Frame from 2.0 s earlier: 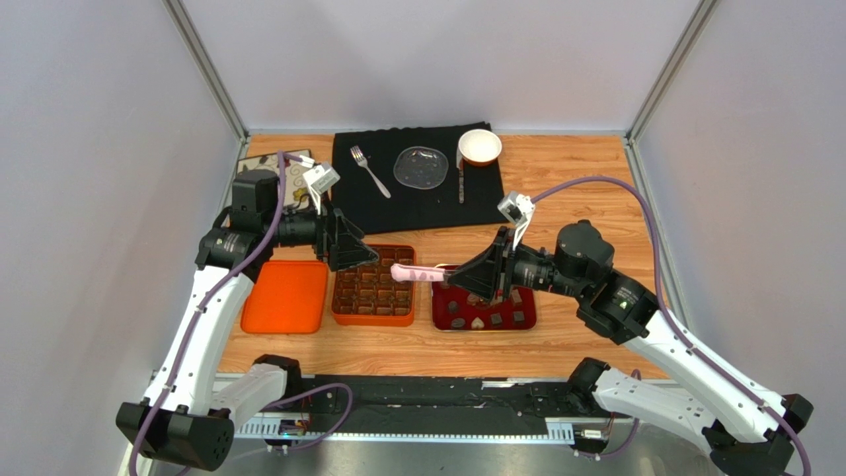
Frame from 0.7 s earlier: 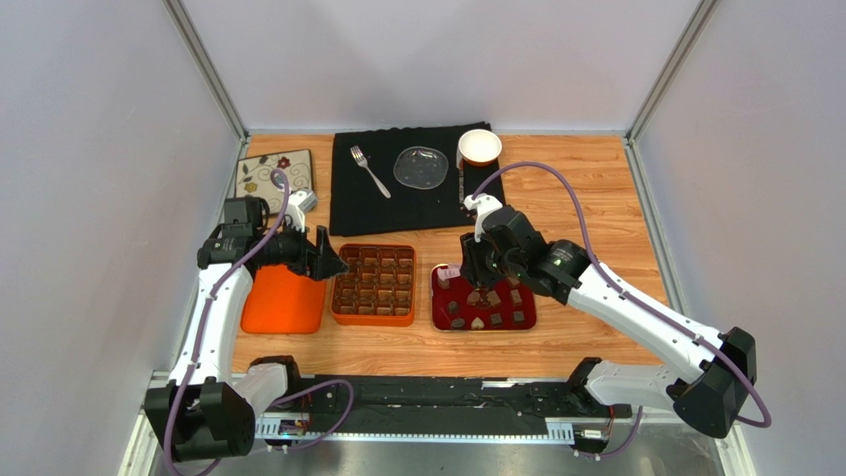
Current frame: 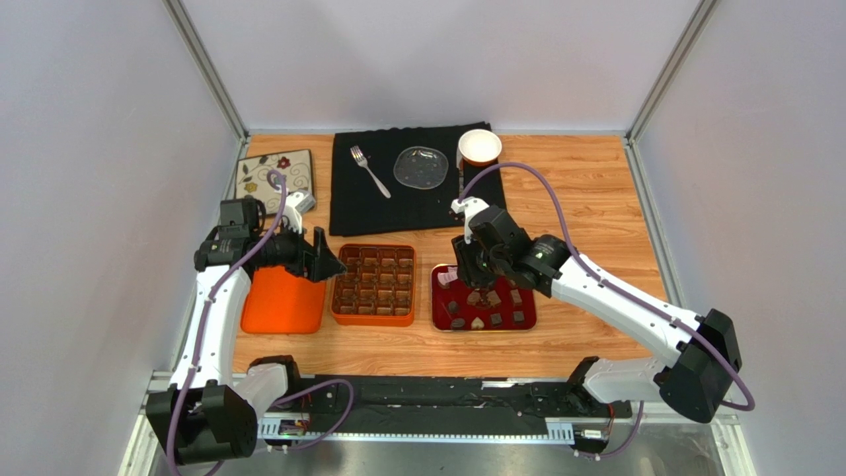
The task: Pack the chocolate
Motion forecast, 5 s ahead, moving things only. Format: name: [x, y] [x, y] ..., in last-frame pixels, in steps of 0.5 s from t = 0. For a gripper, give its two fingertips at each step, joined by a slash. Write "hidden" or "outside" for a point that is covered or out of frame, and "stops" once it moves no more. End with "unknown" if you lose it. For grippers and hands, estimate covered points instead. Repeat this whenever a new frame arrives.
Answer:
pink tongs: [459, 271] [457, 272] [456, 273] [455, 273] [449, 267] [430, 259] [420, 255] [413, 257] [396, 257] [383, 259] [378, 258]
orange compartment box: [373, 284] [373, 284] [373, 284] [373, 284] [373, 284] [373, 284] [377, 285] [386, 289] stops
dark chocolate piece: [444, 283] [444, 283] [444, 283] [443, 282] [434, 275] [412, 267] [400, 263] [393, 265] [377, 268] [366, 271] [362, 271]
robot's left gripper: [324, 258]/[345, 267] [323, 258]/[344, 268] [322, 258]/[342, 267] [322, 258]/[342, 268] [314, 269]/[336, 277] [295, 252]/[320, 257] [312, 255]/[335, 264] [325, 269]/[348, 280] [326, 288]/[348, 299] [300, 273]/[328, 281] [301, 273]/[327, 280]
robot's right gripper: [459, 275]/[468, 270] [457, 277]/[467, 272] [454, 276]/[463, 270] [453, 278]/[461, 273] [447, 267]/[454, 263] [428, 258]/[434, 253] [422, 258]/[429, 253] [418, 258]/[425, 253] [400, 260]/[406, 256] [385, 260]/[391, 256] [381, 258]/[387, 254]

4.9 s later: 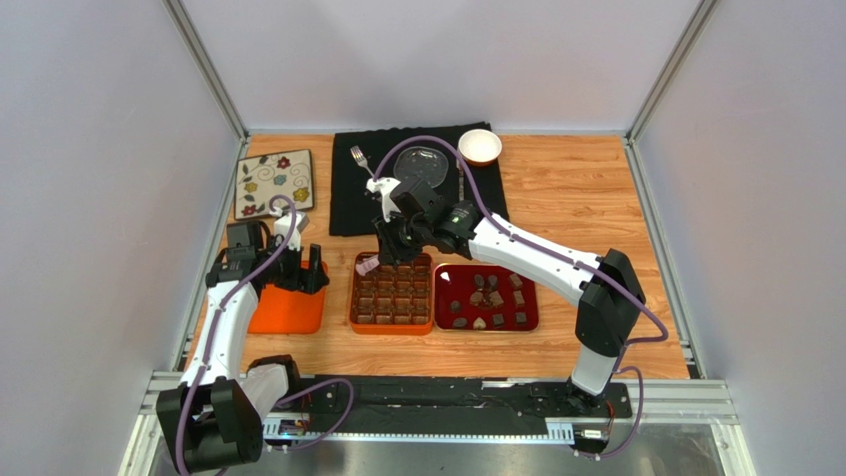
pink tongs: [378, 258] [378, 259] [394, 255] [450, 260] [485, 268] [493, 270] [488, 269] [485, 268] [485, 268] [463, 253] [422, 243]
dark chocolate piece: [477, 280] [477, 280] [477, 280] [477, 280] [477, 280] [477, 280] [477, 280] [477, 280] [477, 280] [450, 262] [407, 253]
robot's right gripper: [381, 258]/[387, 254] [380, 257]/[389, 251] [393, 253]/[399, 249] [452, 261]/[457, 258] [492, 269]/[501, 267] [492, 271]/[504, 269] [484, 268]/[494, 265] [483, 265]/[493, 263] [482, 267]/[492, 265] [472, 251]/[480, 249] [416, 239]/[423, 235]

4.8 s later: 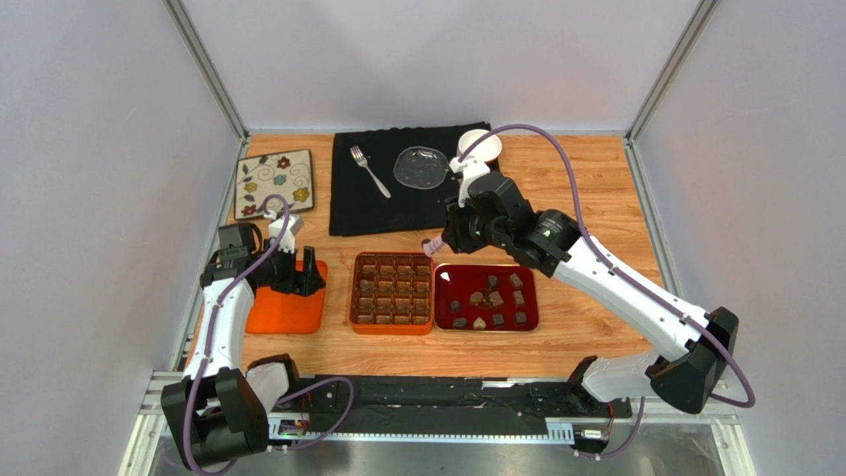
pink tongs: [444, 239] [394, 248] [374, 245] [374, 247] [373, 246] [397, 245] [449, 247] [492, 262] [504, 268] [502, 270] [497, 265]
dark chocolate piece: [427, 246] [381, 263] [363, 259] stops
robot's right gripper: [445, 236]/[452, 233] [393, 245]/[400, 241] [373, 241]/[380, 238] [371, 242]/[378, 238] [370, 243]/[379, 238] [378, 242]/[385, 238] [447, 247]/[455, 243] [495, 259]/[504, 257] [505, 264]/[518, 262] [499, 261]/[508, 260] [494, 253]/[503, 252]

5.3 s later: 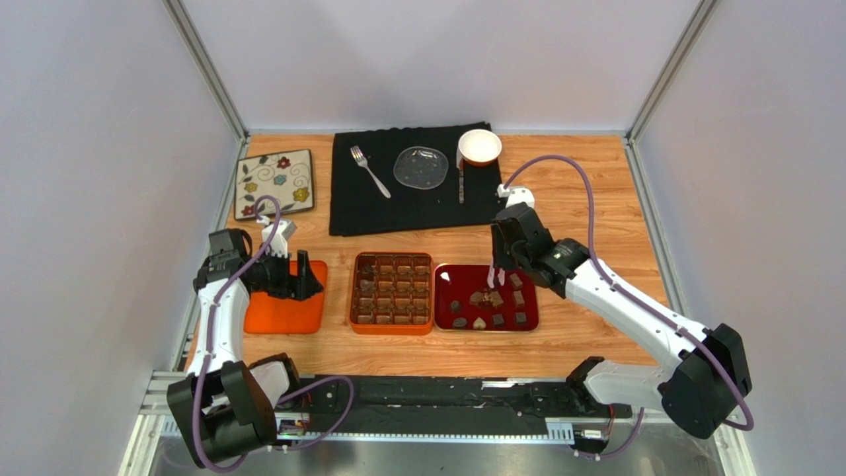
pink tongs: [498, 264] [496, 263] [496, 263] [485, 254] [430, 245] [399, 248] stops
dark chocolate piece: [492, 280] [492, 280] [492, 280] [477, 269] [422, 258] [392, 262] stops
robot's right gripper: [495, 252]/[505, 250] [493, 249]/[504, 248] [495, 252]/[503, 251] [488, 245]/[496, 243] [427, 237]/[435, 233] [394, 242]/[402, 237] [389, 238]/[396, 234] stops

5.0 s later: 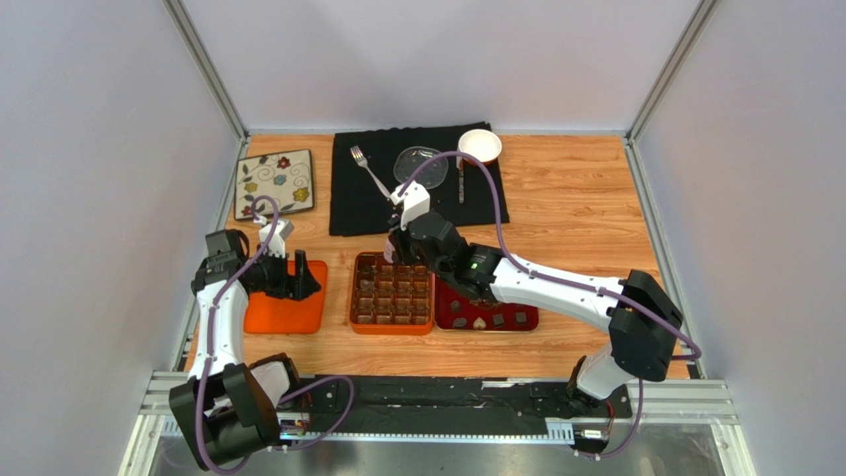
pink tongs: [395, 245] [397, 246] [392, 250] [388, 250] [390, 250] [438, 250] [492, 253] [518, 260] [517, 267] stops
robot's right gripper: [392, 235]/[399, 231] [395, 237]/[403, 233] [388, 242]/[395, 238] [383, 242]/[392, 237] [383, 240]/[393, 234] [431, 237]/[442, 232] [501, 246]/[513, 245] [525, 252]/[537, 252] stops

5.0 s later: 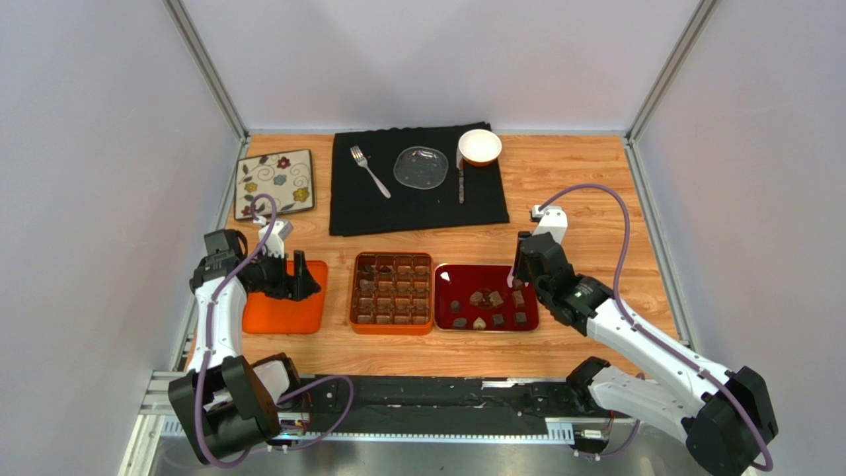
pink tongs: [517, 268] [516, 270] [517, 268] [487, 254] [448, 250] [419, 245] [414, 246] [419, 251] [419, 251] [445, 258] [457, 271]
brown rectangular chocolate piece: [516, 280] [514, 283] [516, 283] [483, 269] [447, 265] [419, 259] [414, 260] [420, 265] stops
robot's right gripper: [519, 254]/[531, 255] [517, 255]/[529, 256] [518, 253]/[525, 253] [490, 243]/[498, 242] [446, 236]/[453, 234] [415, 230]/[422, 227] [409, 231]/[416, 228] [414, 237]/[421, 234] [414, 235]/[425, 231] [440, 236]/[452, 232] [457, 258]/[470, 253]

